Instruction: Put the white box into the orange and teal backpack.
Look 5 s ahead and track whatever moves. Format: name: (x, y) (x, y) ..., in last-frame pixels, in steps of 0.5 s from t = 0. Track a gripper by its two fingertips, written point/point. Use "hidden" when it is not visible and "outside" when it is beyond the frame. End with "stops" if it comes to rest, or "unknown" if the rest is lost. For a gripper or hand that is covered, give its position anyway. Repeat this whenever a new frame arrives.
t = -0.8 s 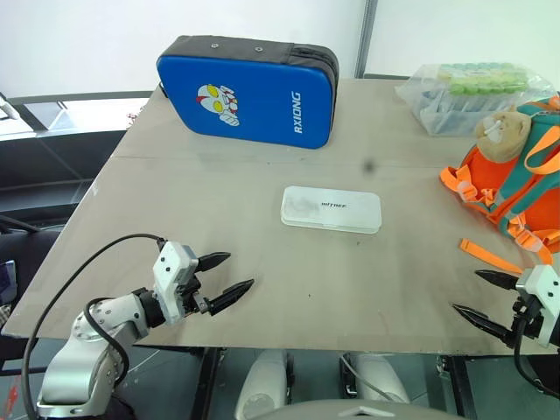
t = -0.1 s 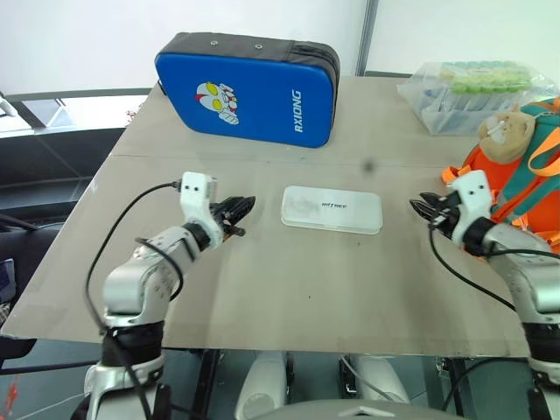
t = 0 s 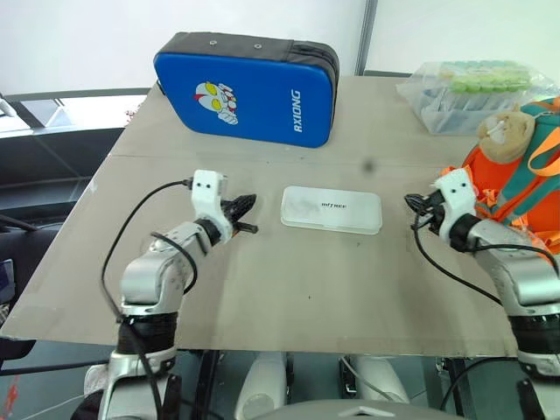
white flat box: (331, 209) (329, 224) (331, 233) (325, 235) (313, 233) (313, 221) (314, 220) (308, 223) (252, 177) (214, 171) hidden
orange and teal backpack: (528, 174) (528, 174) (529, 175) (528, 174) (527, 174) (531, 176) (531, 172) (528, 164) (457, 140) (398, 173) (397, 181)
beige plush keychain: (506, 136) (506, 137) (507, 137) (503, 136) (503, 136) (509, 138) (506, 129) (494, 112) (423, 72) (333, 159) (333, 177)
left gripper: (254, 195)/(256, 196) (270, 216)/(273, 219) (266, 234)/(269, 234) (273, 243)/(277, 240) (295, 244)/(298, 239) (301, 235)/(304, 230) (303, 234)/(306, 230) (300, 237)/(303, 233) (253, 195)/(255, 191) (219, 192)/(220, 187) (273, 183)/(272, 188)
right gripper: (407, 194)/(404, 198) (387, 215)/(386, 218) (382, 224)/(381, 228) (378, 226)/(376, 230) (367, 232)/(365, 236) (437, 238)/(414, 249) (494, 201)/(467, 219) (500, 145)/(490, 156) (429, 82)/(423, 82) (361, 194)/(356, 198) (365, 205)/(360, 208)

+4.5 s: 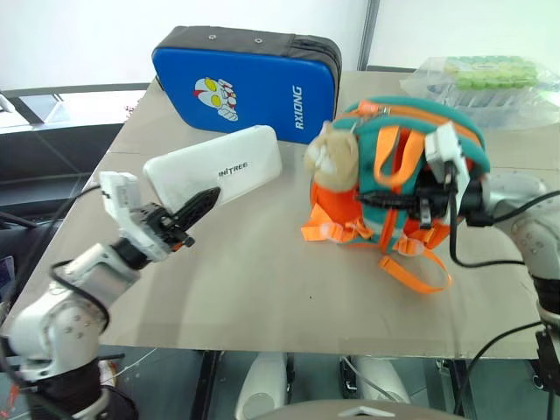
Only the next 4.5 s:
orange and teal backpack: (398, 173) (397, 181) (396, 188) (386, 190) (390, 186) (394, 182) (379, 162) (382, 160) (388, 165) (391, 171)
beige plush keychain: (333, 159) (333, 177) (334, 194) (340, 211) (337, 191) (334, 171) (291, 187) (283, 205) (283, 207) (291, 207)
left gripper: (219, 192)/(220, 187) (273, 183)/(272, 188) (328, 174)/(324, 190) (341, 170)/(333, 208) (334, 176)/(333, 194) (326, 183)/(333, 179) (287, 194)/(291, 190) (281, 207)/(286, 207) (255, 194)/(280, 212) (229, 249)/(255, 264)
right gripper: (361, 194)/(356, 198) (365, 205)/(360, 208) (368, 215)/(364, 219) (371, 222)/(367, 226) (368, 213)/(364, 216) (366, 203)/(361, 207) (394, 131)/(389, 134) (402, 141)/(397, 143) (434, 156)/(399, 191) (485, 218)/(455, 251)

